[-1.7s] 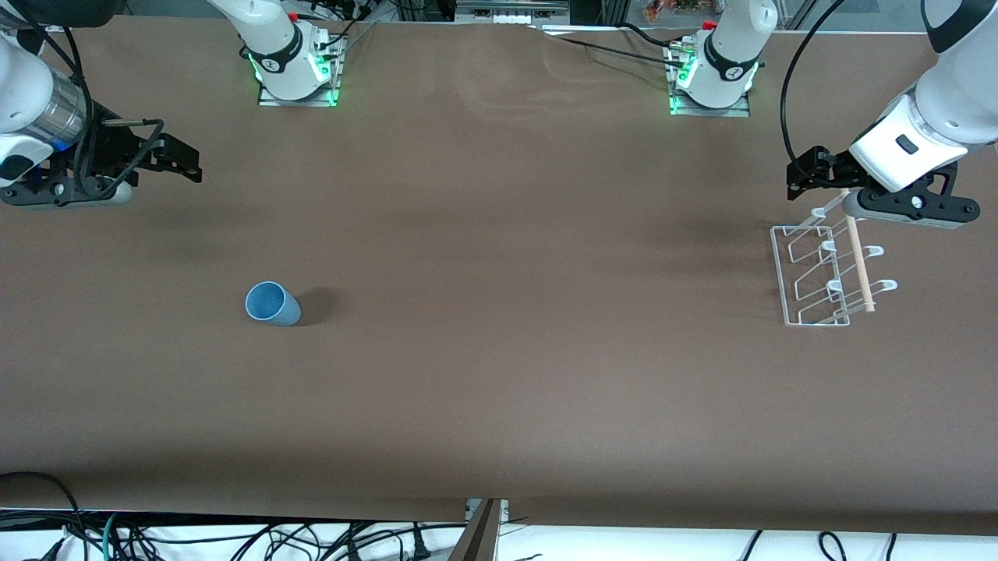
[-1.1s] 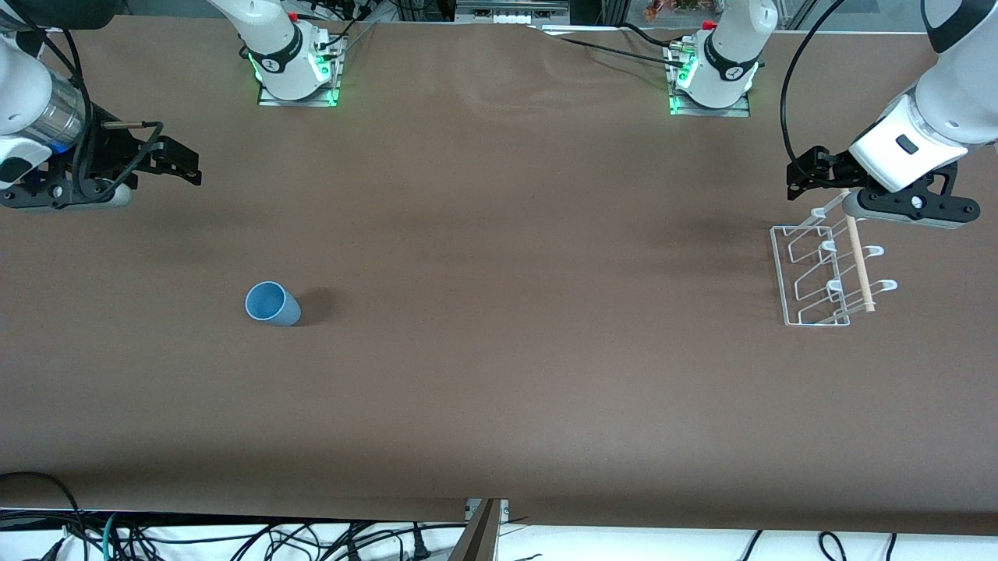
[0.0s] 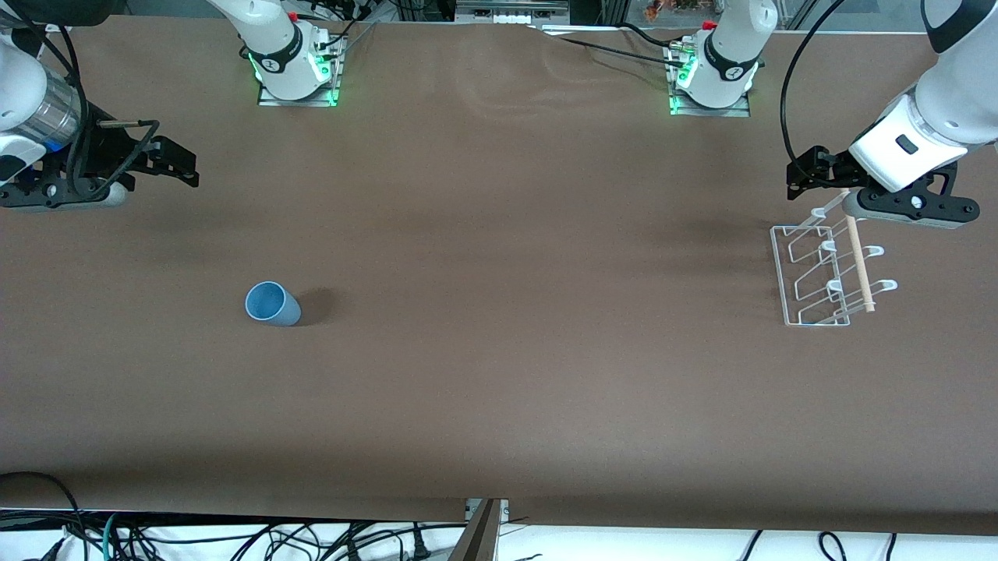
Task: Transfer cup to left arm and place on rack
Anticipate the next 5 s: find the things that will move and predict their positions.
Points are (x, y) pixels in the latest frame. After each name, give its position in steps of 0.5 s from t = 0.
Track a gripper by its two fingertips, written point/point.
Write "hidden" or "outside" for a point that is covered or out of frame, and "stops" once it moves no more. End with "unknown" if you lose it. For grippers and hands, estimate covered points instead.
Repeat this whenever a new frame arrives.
blue plastic cup: (273, 304) (273, 304) (273, 304) (273, 304) (273, 304) (273, 304) (282, 306) (377, 288) (474, 267) (550, 241) (575, 233)
robot's left gripper: (790, 194)/(851, 202) (790, 194)/(851, 202) (790, 194)/(851, 202) (790, 194)/(851, 202) (790, 194)/(851, 202) (790, 194)/(851, 202) (790, 193)/(850, 202) (754, 185)/(808, 198) (697, 196)/(733, 225) (652, 214)/(666, 257) (629, 214)/(626, 268)
robot's right gripper: (135, 186)/(194, 182) (138, 190)/(196, 187) (157, 262)/(209, 255) (191, 300)/(236, 292) (212, 305)/(254, 297) (247, 306)/(265, 302) (262, 310)/(264, 309) (336, 287)/(338, 287) (454, 258)/(456, 260) (545, 226)/(546, 228) (560, 221)/(562, 223)

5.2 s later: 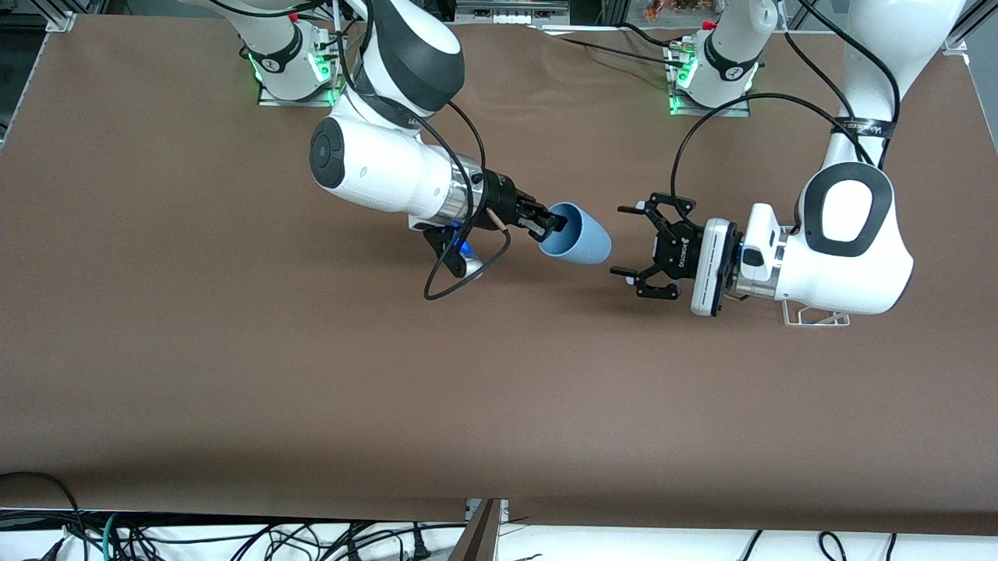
blue plastic cup: (577, 234) (579, 235) (580, 235) (585, 237) (622, 247) (692, 269) (807, 277) (849, 288) (877, 295) (872, 267) (857, 263)
robot's left gripper: (620, 211)/(613, 266) (592, 210)/(582, 265) (575, 219)/(567, 260) (575, 220)/(567, 261) (624, 229)/(618, 269) (708, 254)/(705, 292) (809, 260)/(810, 299) (878, 283)/(886, 325) (882, 278)/(894, 316) (871, 248)/(887, 280) (860, 247)/(876, 277)
robot's right gripper: (561, 222)/(563, 224) (563, 223)/(565, 225) (564, 224)/(567, 226) (521, 227)/(547, 253) (350, 222)/(382, 253) (189, 210)/(230, 231) (176, 213)/(226, 227) (180, 188)/(237, 194) (163, 183)/(220, 185) (158, 188)/(216, 189) (154, 201)/(211, 201)

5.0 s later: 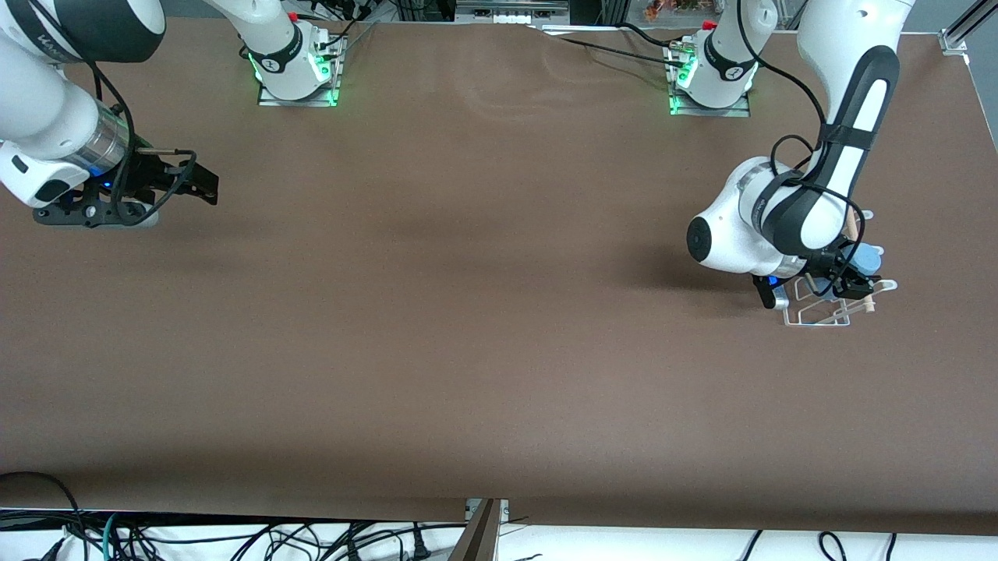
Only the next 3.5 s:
blue plastic cup: (859, 262) (840, 276) (821, 291) (812, 298) stops
robot's left gripper: (859, 247)/(876, 276) (861, 248)/(878, 278) (862, 246)/(881, 279) (853, 240)/(884, 277) (813, 232)/(862, 261) (802, 251)/(860, 280) (789, 242)/(850, 254) (785, 196)/(846, 204)

